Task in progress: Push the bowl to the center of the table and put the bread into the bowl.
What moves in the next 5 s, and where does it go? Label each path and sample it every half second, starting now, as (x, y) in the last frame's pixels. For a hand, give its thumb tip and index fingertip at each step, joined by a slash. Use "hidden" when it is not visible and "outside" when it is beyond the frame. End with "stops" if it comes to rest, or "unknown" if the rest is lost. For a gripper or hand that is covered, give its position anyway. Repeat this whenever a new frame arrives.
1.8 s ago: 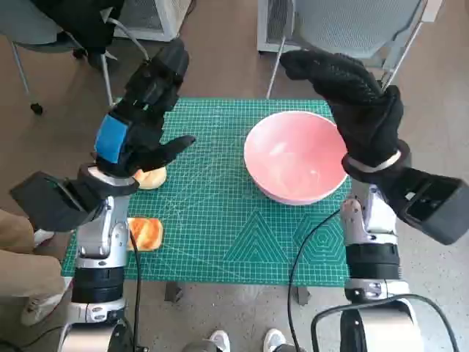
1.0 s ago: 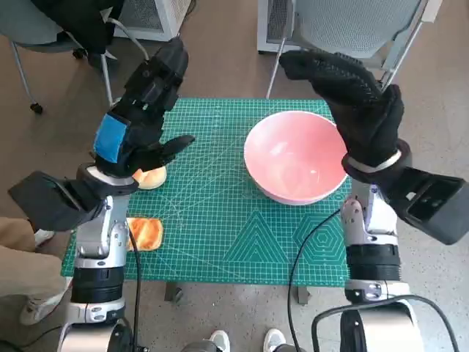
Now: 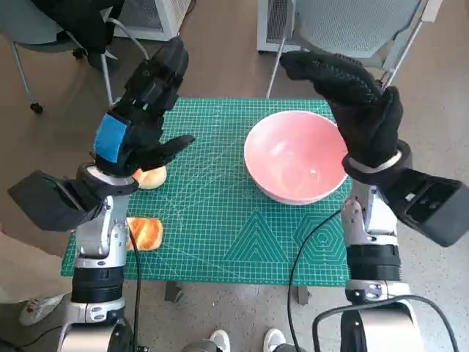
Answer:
pink bowl: (298, 158) (298, 158) (298, 158) (298, 158) (298, 158) (298, 158) (298, 158) (298, 158) (292, 159) (282, 160) (273, 162)
right robot hand: (392, 89)/(282, 59) (413, 70)/(314, 46) (425, 58)/(355, 43) (424, 57)/(375, 52) (407, 76)/(367, 79) (399, 92)/(365, 98) (399, 101)/(365, 106) (395, 110)/(363, 116) (383, 116)/(352, 123) (367, 120)/(337, 128) (356, 121)/(326, 129)

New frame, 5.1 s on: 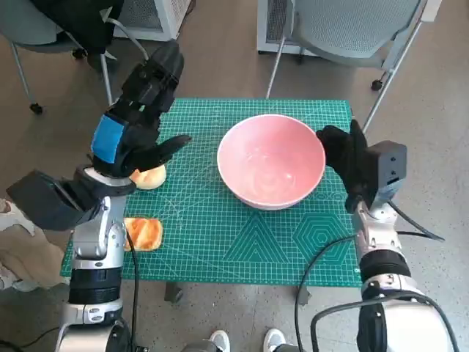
pink bowl: (271, 162) (260, 164) (254, 166) (248, 169) (242, 171) stops
left robot hand: (190, 138)/(175, 43) (190, 138)/(175, 43) (189, 138)/(174, 44) (188, 137)/(173, 45) (187, 137)/(171, 45) (187, 139)/(172, 46) (189, 141)/(174, 47) (191, 142)/(177, 49) (184, 158)/(175, 59) (157, 195)/(156, 90) (128, 233)/(134, 137)
right robot hand: (354, 121)/(325, 129) (341, 120)/(312, 129) (334, 121)/(306, 129) (328, 121)/(300, 130) (321, 122)/(295, 130) (337, 90)/(289, 89) (347, 86)/(276, 73) (353, 96)/(267, 75) (354, 102)/(264, 80) (354, 106)/(263, 82) (357, 105)/(265, 81)

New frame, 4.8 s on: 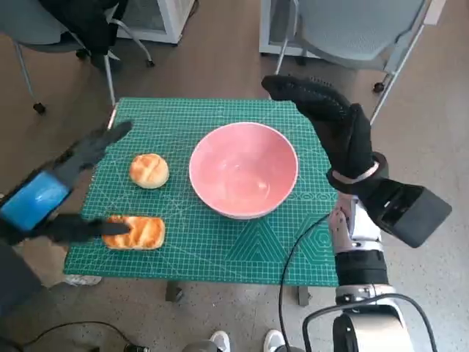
left robot hand: (128, 229)/(130, 125) (127, 240)/(138, 155) (127, 250)/(146, 184) (126, 256)/(150, 201) (125, 254)/(146, 196) (124, 251)/(143, 192) (126, 249)/(143, 192) (129, 249)/(146, 194) (132, 248)/(148, 197) (134, 247)/(147, 198) (135, 241)/(149, 200)

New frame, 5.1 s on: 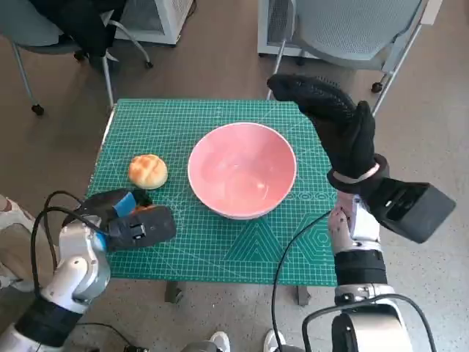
oblong striped bread: (133, 221) (133, 221) (133, 221) (140, 216) (147, 162) (174, 134) (210, 130) (235, 132) (242, 162) (244, 185) (247, 179)
left robot hand: (136, 238)/(150, 202) (136, 238)/(149, 203) (136, 238)/(148, 204) (143, 233)/(159, 197) (145, 188)/(171, 136) (174, 160)/(202, 109) (206, 154)/(234, 109) (227, 153)/(257, 113) (233, 161)/(263, 113) (224, 163)/(260, 96) (164, 159)/(195, 78)
right robot hand: (363, 103)/(269, 81) (364, 103)/(270, 81) (363, 103)/(270, 81) (366, 101)/(272, 81) (366, 102)/(273, 82) (368, 103)/(275, 83) (374, 103)/(280, 81) (379, 103)/(284, 79) (383, 102)/(286, 77) stops

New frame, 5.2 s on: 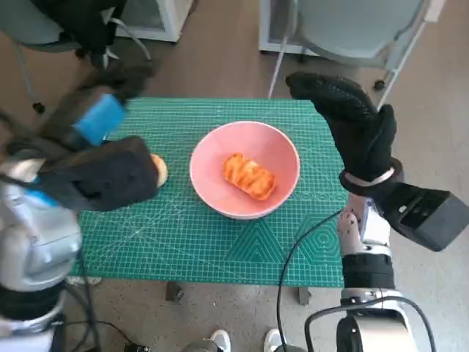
left robot hand: (128, 158)/(155, 70) (116, 173)/(134, 85) (122, 182)/(136, 96) (129, 187)/(143, 116) (135, 190)/(148, 128) (140, 190)/(152, 133) (144, 186)/(154, 133) (149, 188)/(160, 138) (151, 191)/(161, 142) (150, 194)/(161, 145) (149, 196)/(160, 149)
right robot hand: (387, 106)/(288, 79) (374, 108)/(278, 83) (372, 107)/(276, 84) (376, 107)/(280, 84) (379, 106)/(283, 83) (383, 107)/(285, 83) (388, 109)/(289, 84) (392, 111)/(292, 87) (394, 113)/(293, 89) (399, 115)/(297, 90) (403, 114)/(300, 89)

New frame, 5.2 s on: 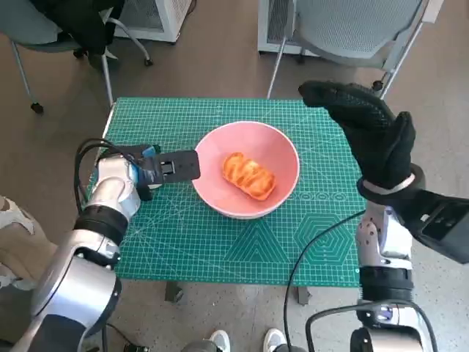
round bread bun: (148, 172) (150, 171) (150, 171) (149, 172) (148, 172) (149, 157) (152, 135) (154, 114) (184, 121) (214, 135) (217, 139)
left robot hand: (149, 197)/(159, 150) (152, 192)/(163, 148) (151, 191)/(162, 151) (150, 191)/(162, 154) (149, 191)/(161, 156) (149, 176)/(164, 139) (148, 156)/(168, 115) (148, 136)/(172, 92) (176, 143)/(202, 100) (205, 155)/(236, 120) (209, 158)/(237, 124)
right robot hand: (405, 114)/(300, 88) (407, 114)/(301, 88) (405, 115)/(300, 89) (402, 115)/(299, 90) (399, 114)/(297, 89) (395, 112)/(294, 88) (391, 111)/(290, 87) (386, 109)/(287, 87) (383, 107)/(284, 84) stops

